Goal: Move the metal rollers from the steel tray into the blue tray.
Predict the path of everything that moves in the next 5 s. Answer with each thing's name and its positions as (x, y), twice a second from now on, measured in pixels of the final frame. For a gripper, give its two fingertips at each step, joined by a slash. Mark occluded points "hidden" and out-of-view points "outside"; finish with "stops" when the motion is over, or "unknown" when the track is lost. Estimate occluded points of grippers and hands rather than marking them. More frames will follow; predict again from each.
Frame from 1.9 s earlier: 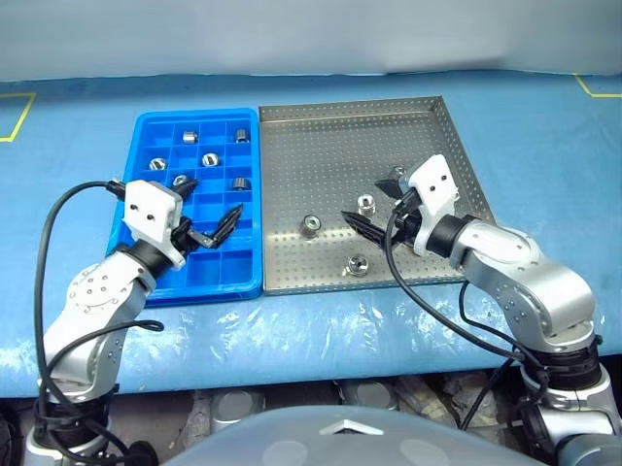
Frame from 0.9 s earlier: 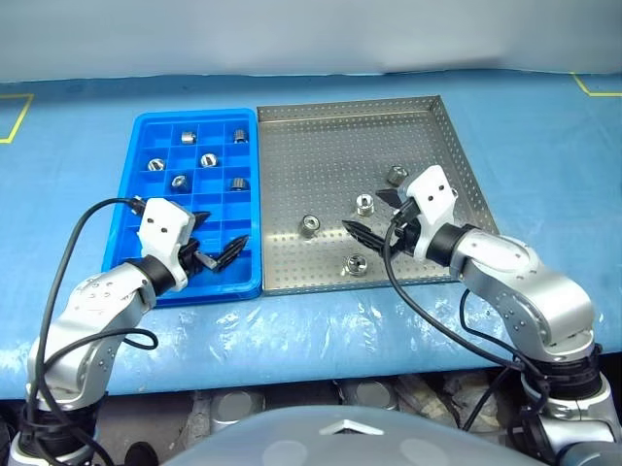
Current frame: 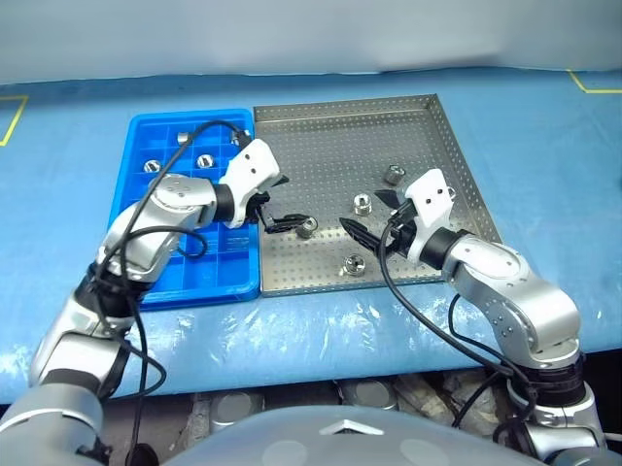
metal roller: (306, 227) (294, 226) (285, 229) (191, 160) hidden hidden (143, 217) (120, 233) (106, 243) (111, 238) (128, 225)
metal roller: (362, 204) (348, 202) (341, 200) (352, 203) hidden hidden (361, 204) (338, 199) (324, 195) (294, 177) (207, 163)
metal roller: (354, 264) (343, 262) (337, 261) (346, 263) (357, 266) (357, 265) (354, 264) (337, 260) (327, 258) (331, 259) (345, 262)
metal roller: (395, 175) (378, 171) (370, 169) (383, 172) (399, 176) (399, 176) (394, 174) (369, 168) (354, 165) (361, 167) (380, 171)
metal roller: hidden hidden hidden hidden (428, 243) (424, 241) hidden (394, 229) (386, 226) (392, 229) (409, 235)
metal roller: (443, 196) (425, 189) (417, 186) (431, 191) (448, 198) (447, 197) hidden (412, 183) (402, 179) (408, 181) (427, 189)
blue compartment tray: (186, 204) (168, 212) (162, 215) (174, 209) (190, 201) (190, 202) (186, 204) (161, 216) (146, 225) (153, 221) (171, 211)
left gripper: (290, 180)/(311, 218) (304, 208)/(311, 245) (292, 219)/(294, 240) (182, 152)/(207, 154) (144, 174)/(166, 173) (131, 191)/(175, 188) (239, 165)/(284, 176) (313, 170)/(347, 189) (322, 185)/(345, 200) (285, 172)/(306, 183) (194, 162)/(221, 162)
right gripper: (339, 217)/(373, 191) (346, 217)/(385, 196) (347, 212)/(387, 190) (317, 204)/(354, 178) (285, 220)/(318, 190) (287, 221)/(320, 191) (331, 213)/(368, 189) (356, 226)/(396, 208) (357, 225)/(399, 208) (338, 216)/(378, 194) (293, 216)/(327, 185)

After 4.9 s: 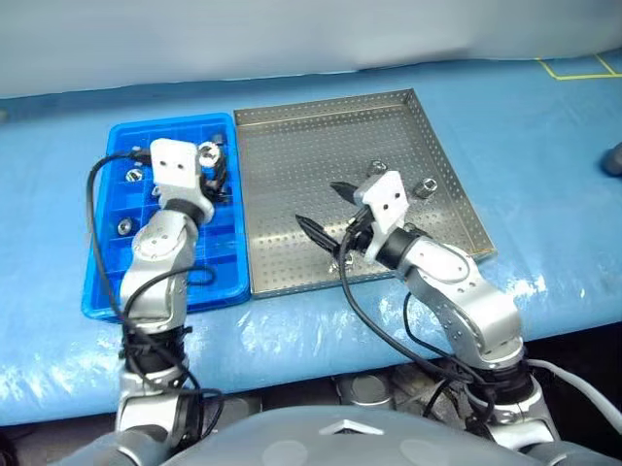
metal roller: (125, 226) (139, 219) (153, 212) hidden hidden (107, 239) (100, 245) (99, 246) hidden (172, 200) (169, 201)
metal roller: (209, 155) (198, 195) (187, 234) hidden hidden (136, 263) (130, 269) (129, 269) (159, 249) (187, 231) (191, 228)
metal roller: (343, 262) (351, 264) (359, 266) (352, 264) (339, 260) (328, 258) (323, 255) (308, 211) (204, 194) (144, 236) hidden
metal roller: (377, 170) (389, 173) (402, 177) (392, 174) (373, 170) (355, 166) (346, 165) (345, 165) (380, 172) (411, 180) (414, 181)
metal roller: (407, 234) (417, 238) (427, 243) (418, 240) (401, 233) (386, 227) (380, 224) (378, 224) (408, 235) (434, 247) (437, 248)
metal roller: (425, 188) (438, 194) (450, 199) (441, 195) (422, 187) (403, 179) (394, 177) (393, 176) (427, 190) (459, 204) (462, 205)
blue compartment tray: (168, 212) (181, 206) (193, 201) (183, 205) (165, 214) (147, 224) (140, 229) (139, 229) (171, 212) (203, 197) (207, 196)
left gripper: (197, 155)/(223, 155) (181, 188)/(213, 187) (165, 220)/(204, 219) (219, 217)/(250, 231) (290, 221)/(293, 253) (330, 234)/(313, 274) (330, 241)/(319, 270) (313, 198)/(313, 223) (198, 184)/(218, 194) (133, 230)/(160, 228) (146, 227)/(186, 224)
right gripper: (295, 215)/(329, 183) (284, 222)/(316, 189) (273, 230)/(303, 195) (297, 237)/(328, 204) (329, 238)/(364, 208) (349, 236)/(388, 210) (351, 234)/(391, 209) (332, 228)/(370, 200) (273, 236)/(301, 195) (233, 256)/(251, 205) (243, 236)/(267, 193)

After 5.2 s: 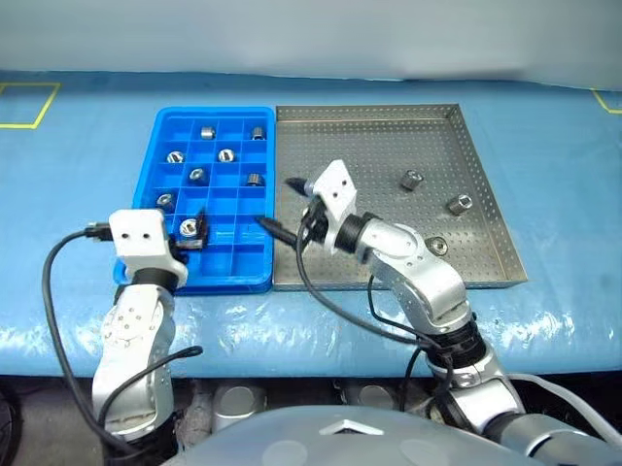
metal roller: (166, 202) (150, 211) (149, 212) (146, 214) (149, 212) (171, 200) (176, 198) (189, 192) (180, 197) (162, 205) (149, 212)
metal roller: (190, 228) (177, 237) (176, 237) (173, 239) (175, 237) (195, 227) (198, 225) (210, 220) (202, 224) (188, 232) (177, 237)
metal roller: hidden (139, 277) (138, 278) (135, 280) (138, 278) hidden hidden (170, 253) hidden (148, 271) (138, 278)
metal roller: (411, 180) hidden hidden hidden (300, 148) (247, 176) (244, 183) (249, 193) (236, 202) (219, 207) (207, 211)
metal roller: (435, 247) (424, 242) (422, 241) (419, 240) (422, 242) (441, 252) (444, 255) (454, 260) (450, 259) (434, 249) (422, 242)
metal roller: (460, 204) (446, 197) (444, 197) (441, 195) (446, 197) (468, 209) (473, 212) (484, 218) (479, 216) hidden hidden
blue compartment tray: (205, 196) (190, 202) (188, 203) (185, 205) (189, 203) (212, 194) (216, 193) (228, 190) (221, 192) (202, 198) (189, 203)
left gripper: (153, 211)/(203, 207) (256, 183)/(300, 203) (270, 194)/(313, 216) (282, 204)/(322, 228) (229, 205)/(274, 217) (172, 226)/(224, 230) (159, 232)/(213, 233) (159, 238)/(214, 239) (189, 213)/(244, 218) (219, 208)/(265, 222) (240, 209)/(284, 227)
right gripper: (255, 217)/(284, 181) (352, 138)/(400, 139) (369, 158)/(406, 163) (385, 175)/(407, 182) (292, 144)/(313, 139) (232, 182)/(256, 168) (228, 190)/(252, 176) (228, 195)/(260, 182) (266, 152)/(306, 139) (322, 180)/(361, 168) (366, 208)/(403, 200)

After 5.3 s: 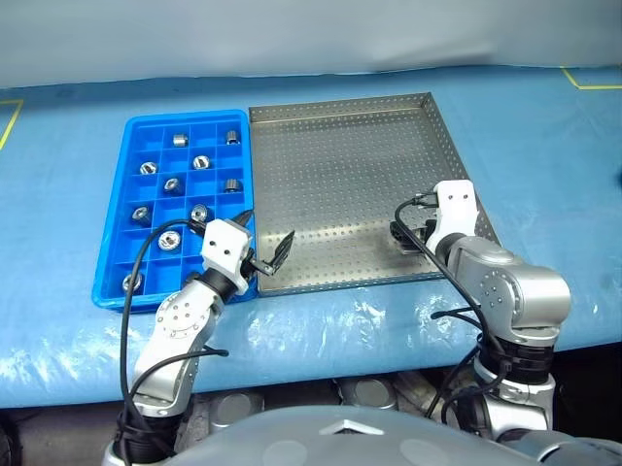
metal roller: (142, 216) (142, 216) (132, 207) (152, 187) (165, 178) (167, 177) (158, 181) (138, 191) (127, 197) stops
metal roller: (170, 241) (169, 242) (157, 232) (170, 217) (180, 210) (183, 209) (176, 213) (157, 223) (148, 229) stops
metal roller: (132, 282) (132, 282) (117, 272) (129, 248) (138, 234) (140, 232) (131, 238) (112, 252) (103, 259) stops
metal roller: (200, 214) (199, 214) (191, 208) (207, 196) (216, 191) (218, 190) (213, 192) (197, 197) stops
metal roller: (414, 238) (414, 237) (353, 189) (283, 180) (240, 196) (234, 215) (231, 223) hidden hidden hidden (216, 229)
metal roller: hidden (435, 192) (435, 191) (461, 205) (475, 213) (476, 214) (468, 209) hidden (436, 193) (439, 194) (443, 195)
blue compartment tray: (181, 206) (180, 207) (172, 199) (190, 186) (201, 181) (203, 180) (195, 183) (175, 191) (164, 195) stops
left gripper: (253, 210)/(294, 230) (282, 238)/(316, 269) (257, 236)/(293, 264) (219, 222)/(267, 249) (186, 217)/(241, 236) (184, 214)/(240, 230) (209, 207)/(259, 227) (235, 202)/(278, 224) (245, 203)/(286, 226) (245, 207)/(286, 230) (244, 212)/(286, 234)
right gripper: (392, 224)/(429, 219) (400, 230)/(425, 225) (334, 181)/(358, 167) (259, 175)/(283, 161) (217, 196)/(240, 182) (209, 214)/(234, 197) (273, 167)/(310, 154) (376, 144)/(439, 142) (415, 163)/(477, 179) (420, 174)/(467, 196) (430, 180)/(466, 198)

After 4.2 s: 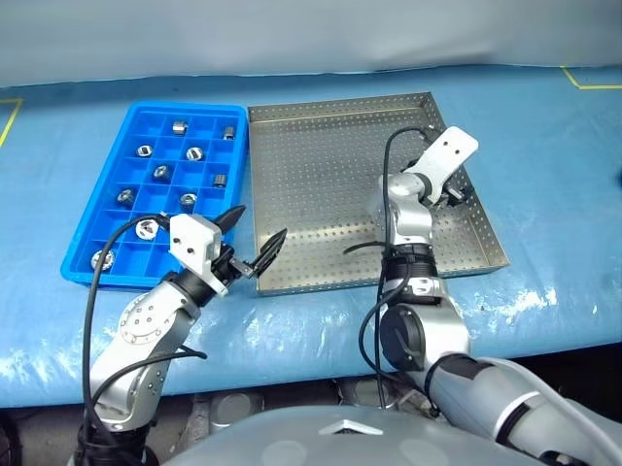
metal roller: (125, 198) (129, 196) (132, 194) (133, 194) (134, 194) (135, 193) (136, 192) (137, 191) (140, 190) (148, 185) (164, 179)
metal roller: (147, 229) (150, 228) (153, 226) (153, 226) (155, 225) (155, 224) (156, 224) (157, 223) (159, 222) (167, 218) (181, 211)
metal roller: (102, 260) (105, 258) (108, 255) (108, 255) (109, 254) (110, 253) (111, 253) (112, 252) (114, 250) (122, 244) (136, 234)
metal roller: (188, 202) (191, 200) (194, 199) (195, 199) (196, 198) (196, 198) (197, 198) (198, 197) (201, 196) (208, 193) hidden
metal roller: (436, 193) (441, 194) (445, 195) (446, 197) (448, 200) (449, 201) hidden hidden (266, 158) (223, 193) (189, 217)
blue compartment tray: (163, 195) (166, 194) (169, 192) (170, 192) (171, 192) (172, 191) (173, 191) (174, 190) (177, 190) (185, 186) (201, 181)
left gripper: (245, 205)/(287, 228) (244, 209)/(286, 232) (244, 214)/(286, 235) (244, 214)/(285, 236) (243, 215)/(285, 236) (243, 216)/(285, 237) (240, 217)/(282, 236) (237, 219)/(279, 236) (230, 223)/(274, 239) (201, 236)/(247, 251) (161, 252)/(213, 262)
right gripper: (414, 170)/(467, 195) (424, 176)/(466, 197) (434, 183)/(466, 199) (438, 185)/(464, 202) (441, 187)/(460, 206) (443, 188)/(457, 209) (389, 156)/(407, 166) (335, 124)/(357, 124) (255, 157)/(275, 147) (212, 198)/(228, 183) (177, 226)/(193, 208)

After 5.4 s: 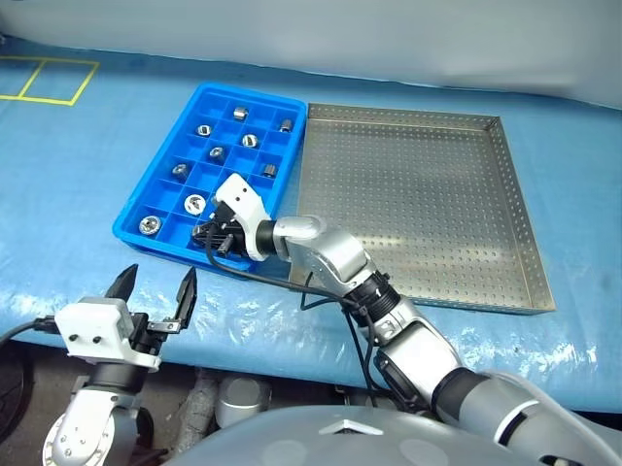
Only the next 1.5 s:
metal roller: (181, 172) (186, 170) (154, 184) (125, 198)
metal roller: (195, 205) (199, 203) (172, 216) (147, 229)
metal roller: (150, 225) (155, 223) (127, 242) (101, 260)
blue compartment tray: (217, 177) (222, 176) (191, 185) (163, 195)
left gripper: (137, 263)/(193, 267) (142, 249)/(200, 254) (183, 208)/(233, 221) (223, 175)/(264, 196)
right gripper: (191, 239)/(205, 222) (187, 237)/(213, 209) (265, 213)/(299, 188) (337, 199)/(376, 178)

